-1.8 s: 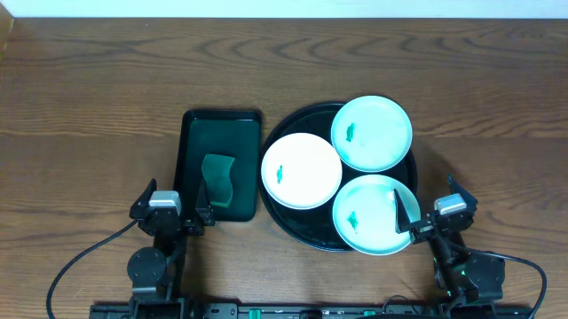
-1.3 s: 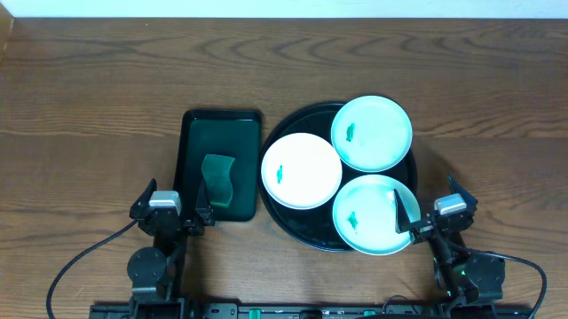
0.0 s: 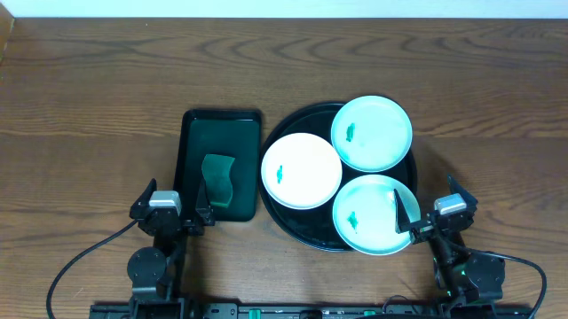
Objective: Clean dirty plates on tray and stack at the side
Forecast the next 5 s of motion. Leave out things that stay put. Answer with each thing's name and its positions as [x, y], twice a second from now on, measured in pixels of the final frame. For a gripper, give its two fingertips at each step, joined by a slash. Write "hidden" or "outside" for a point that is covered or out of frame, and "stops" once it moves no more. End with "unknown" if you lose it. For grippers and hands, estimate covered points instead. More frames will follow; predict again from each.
robot's left gripper: [156, 181]/[202, 181] [156, 181]/[202, 181] [156, 181]/[201, 181] [136, 174]/[188, 173] [135, 162]/[188, 155] [174, 174]/[197, 169] [175, 185]/[197, 179] [176, 191]/[198, 185] [167, 194]/[208, 182] [177, 188]/[198, 183] [177, 187]/[198, 181]
robot's right gripper: [396, 190]/[444, 176] [396, 190]/[444, 176] [392, 191]/[440, 175] [395, 192]/[445, 170] [400, 147]/[449, 134] [386, 136]/[398, 137] [348, 144]/[370, 142] [330, 152]/[353, 150] [325, 161]/[350, 159] [330, 161]/[343, 159] [335, 165]/[345, 165]

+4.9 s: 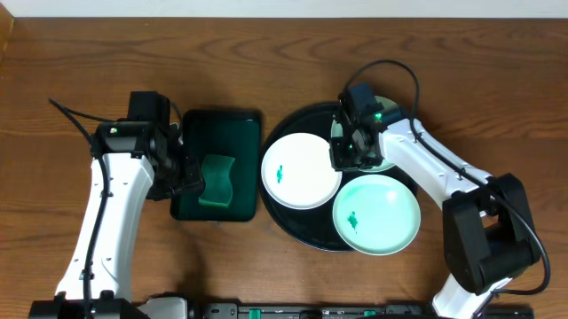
robot's left gripper: [177, 187]/[198, 181] [177, 186]/[198, 180] [177, 184]/[198, 178] [189, 172]/[205, 168] [207, 171]/[222, 168] [211, 176]/[225, 174] [210, 179]/[224, 176] [211, 181]/[225, 179] stops

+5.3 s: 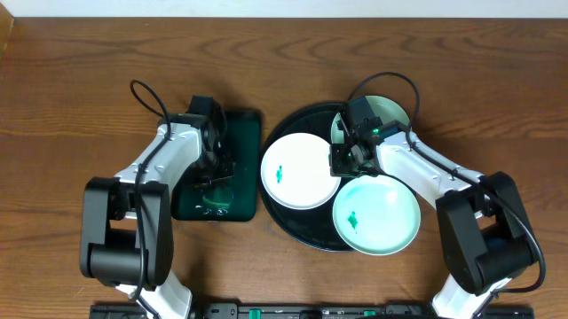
green sponge: [217, 182] [211, 160] [206, 151] [207, 153] [207, 154] [208, 156] [208, 156] [209, 156] [211, 149] [238, 140] [264, 151]
robot's left gripper: [217, 184]/[219, 184] [205, 151]/[207, 151] [202, 152]/[204, 152] [203, 154]/[206, 154] [203, 154]/[206, 154] [203, 155]/[206, 155] [204, 154]/[206, 154] [205, 155]/[207, 154] [198, 158]/[200, 157] [233, 139]/[235, 139] [281, 155]/[283, 155]

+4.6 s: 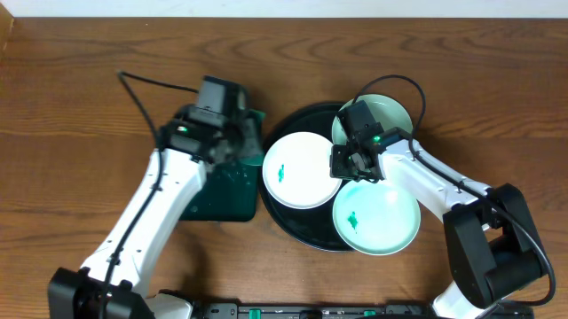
green sponge: [250, 138] [267, 154] [280, 167] [278, 167] [278, 167] [278, 165] [278, 165] [279, 165] [280, 168] stops
robot's left gripper: [249, 138]/[251, 138] [281, 158]/[283, 158] [279, 167]/[281, 167] [276, 167]/[278, 167] [276, 167]/[278, 167] [275, 165]/[277, 165] [274, 164]/[276, 164] [275, 165]/[277, 165] [277, 170]/[279, 169] [287, 171]/[289, 171] [302, 165]/[304, 165]

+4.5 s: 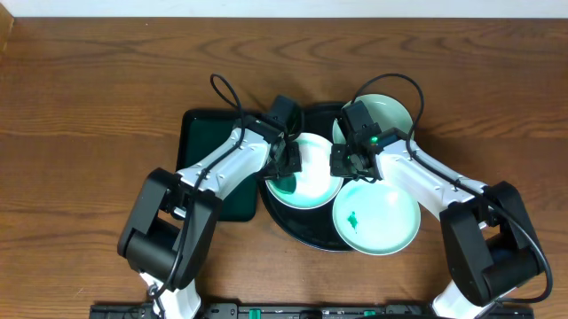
green sponge: [285, 169] [284, 168] [284, 167] [283, 166] [285, 165] [288, 164] [287, 165] [284, 168] [293, 165] [302, 162] [294, 163]
robot's left gripper: [287, 171]/[289, 171] [302, 165]/[304, 165] [286, 154]/[288, 154] [281, 169]/[283, 169] [297, 175]/[299, 174] [308, 175]/[309, 175] [281, 164]/[283, 164] [281, 169]/[283, 169] [294, 174]/[296, 174] [312, 176]/[313, 175] [283, 161]/[285, 161]

